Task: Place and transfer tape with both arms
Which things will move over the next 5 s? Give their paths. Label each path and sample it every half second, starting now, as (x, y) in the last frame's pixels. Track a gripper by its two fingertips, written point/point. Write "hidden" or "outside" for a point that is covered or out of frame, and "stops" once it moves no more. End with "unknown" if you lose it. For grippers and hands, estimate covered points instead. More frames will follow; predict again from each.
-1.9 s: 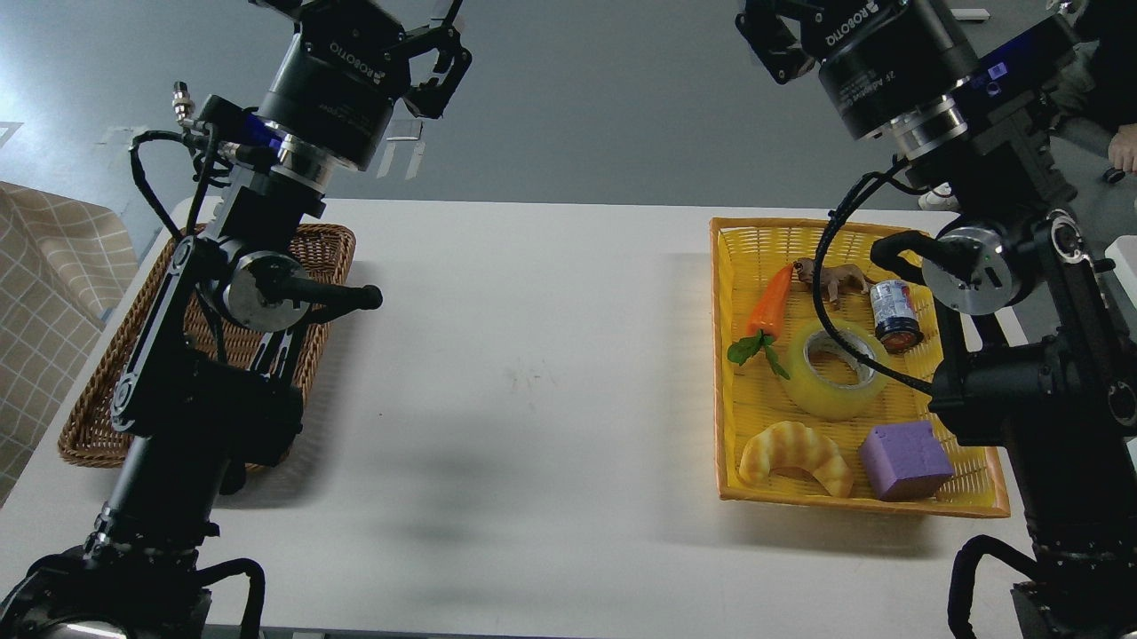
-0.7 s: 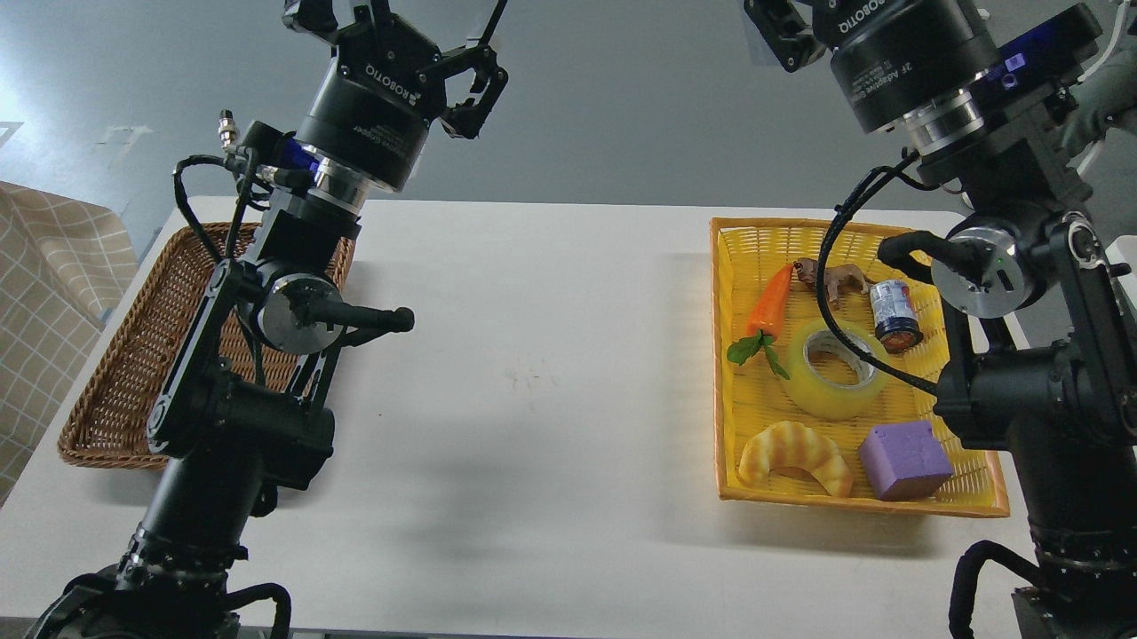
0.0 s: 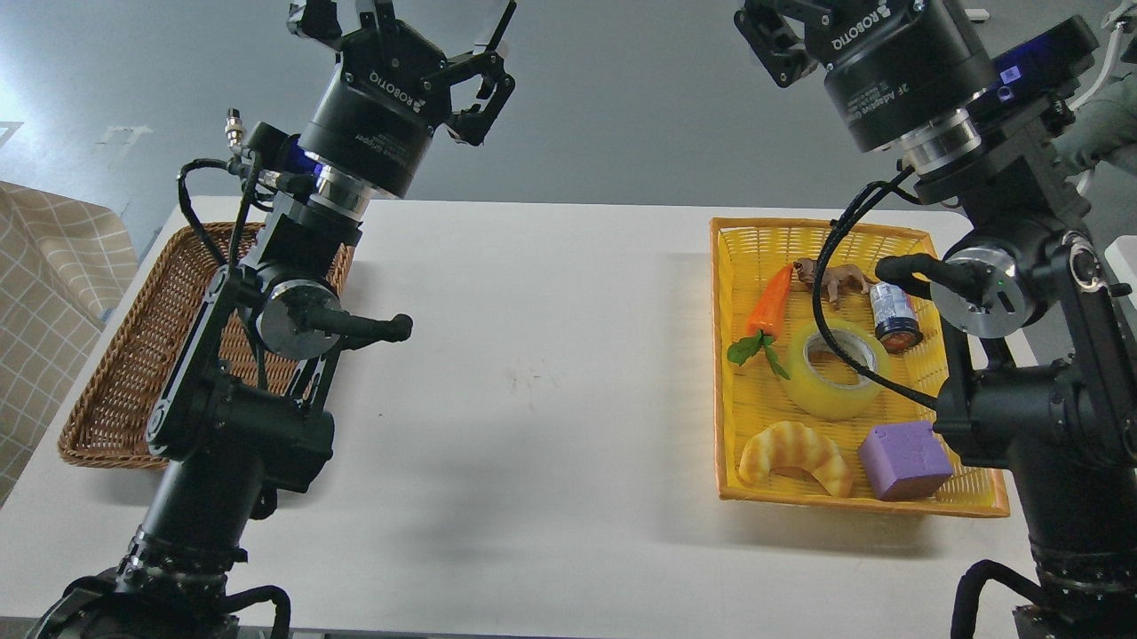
robot's left gripper: outside outside outside outside/(492, 3) outside/(496, 16) outside/(495, 24) outside/(495, 44) outside/(492, 58) outside/(491, 56) outside/(486, 57) outside/(480, 57)
robot's right gripper: outside outside outside (840, 3)/(854, 57) (908, 97)/(955, 100) (949, 253)/(1025, 250) (913, 314)/(978, 323) (876, 333)/(934, 343) (868, 339)/(921, 350) (854, 350)/(903, 359) (858, 362)/(889, 367)

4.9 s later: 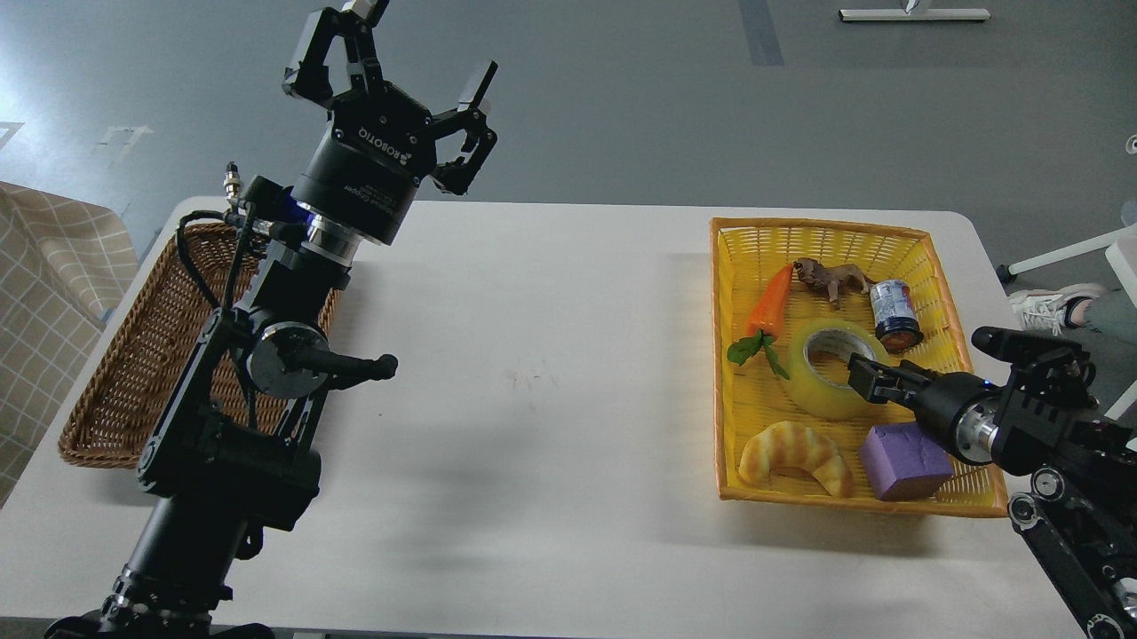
yellow tape roll: (835, 369) (864, 352) (894, 336) (883, 295) (720, 252) (568, 267) (544, 347) (535, 408) (544, 420) (556, 422) (558, 426)
yellow basket with toys: (849, 362) (863, 366) (876, 370) stops
robot's left gripper: outside/(481, 58) outside/(474, 55) outside/(474, 54) outside/(475, 55) outside/(475, 56) outside/(471, 56) outside/(467, 65) outside/(460, 69) stops
robot's right gripper: (854, 359)/(886, 365) (873, 369)/(888, 372) (891, 370)/(897, 371) (954, 288)/(962, 289) (844, 130)/(852, 130) (614, 226)/(621, 224) (551, 343)/(558, 340) (561, 390)/(567, 387) (570, 400)/(577, 397) (582, 402)/(591, 399) (577, 398)/(614, 387)

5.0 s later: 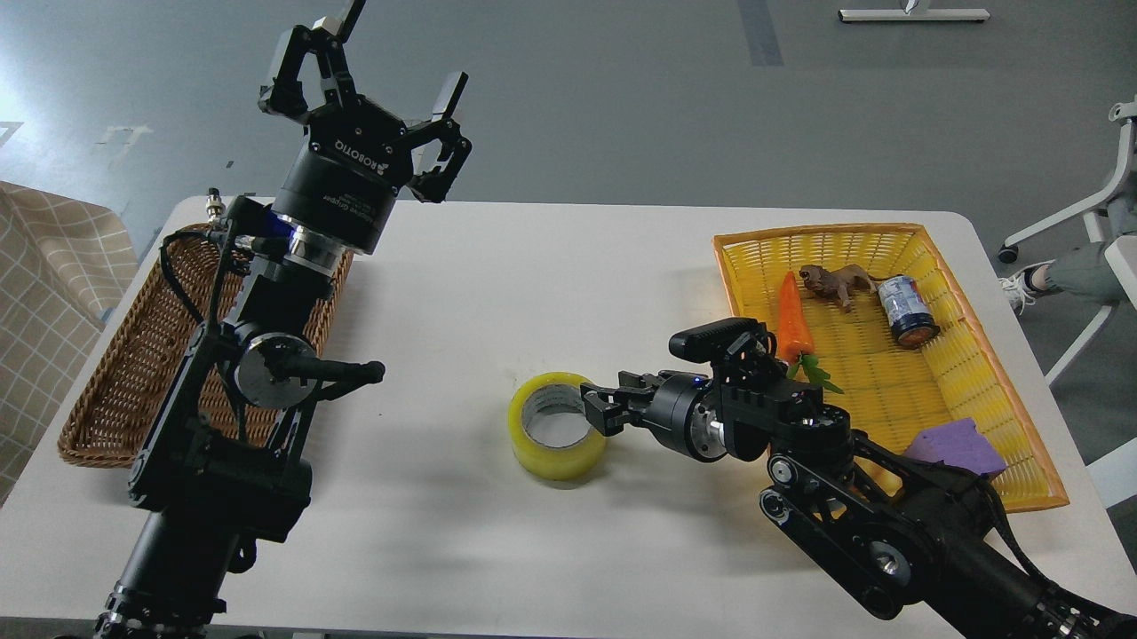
robot's left gripper: outside/(451, 69) (350, 1)/(438, 75) outside/(395, 50) outside/(402, 36) outside/(401, 20) (536, 171)/(476, 150) (513, 306)/(457, 282) (560, 334)/(502, 307) (571, 371)/(515, 343) (584, 396)/(529, 365) (569, 400)/(515, 372)
robot's right gripper: (577, 398)/(616, 386) (615, 239)/(679, 240) (796, 27)/(811, 88) outside outside/(732, 6) outside/(720, 17) outside/(736, 24) outside/(742, 45) outside/(752, 54) outside/(755, 56) outside/(758, 65)

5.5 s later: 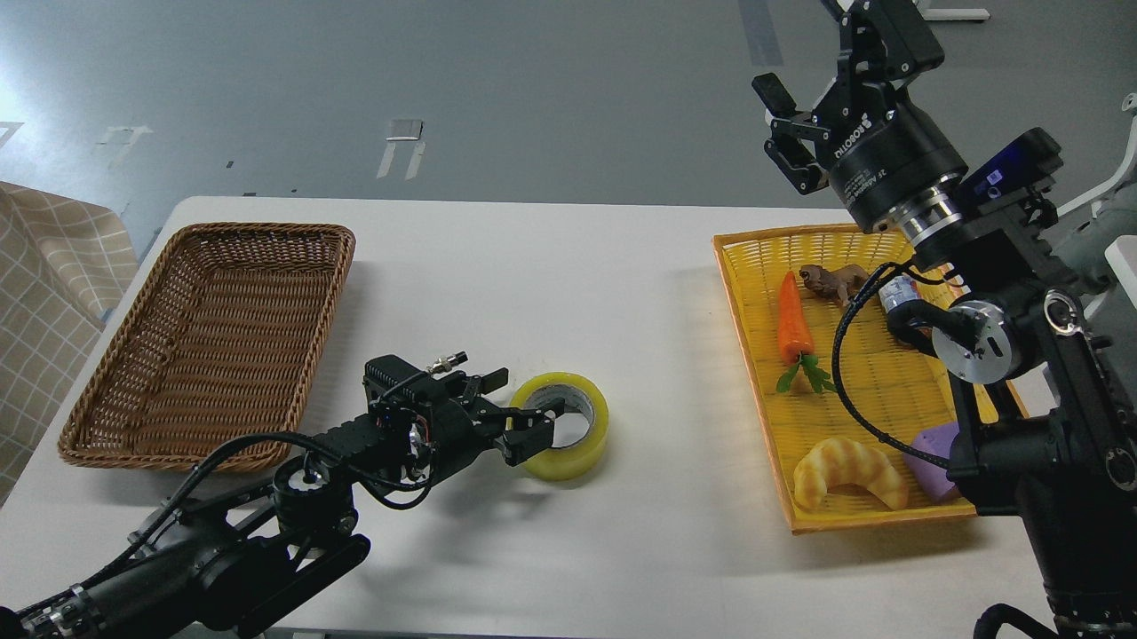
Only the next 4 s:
yellow tape roll: (558, 426) (555, 418) (550, 382) (500, 289) (378, 296) (255, 304) (203, 314) (201, 323) (201, 323)
robot's left gripper: (557, 397)/(521, 379) (530, 383)/(530, 383) (535, 360)/(535, 360) (489, 246)/(489, 246) (335, 187)/(335, 187) (200, 249)/(197, 248) (183, 298)/(114, 274) (176, 265)/(106, 255) (281, 79)/(246, 112)
robot's right gripper: outside/(764, 70) outside/(769, 79) outside/(771, 88) outside/(776, 88) (830, 5)/(774, 93) (823, 23)/(770, 109) (812, 36)/(762, 120) (813, 39)/(762, 122) (802, 32)/(755, 117)

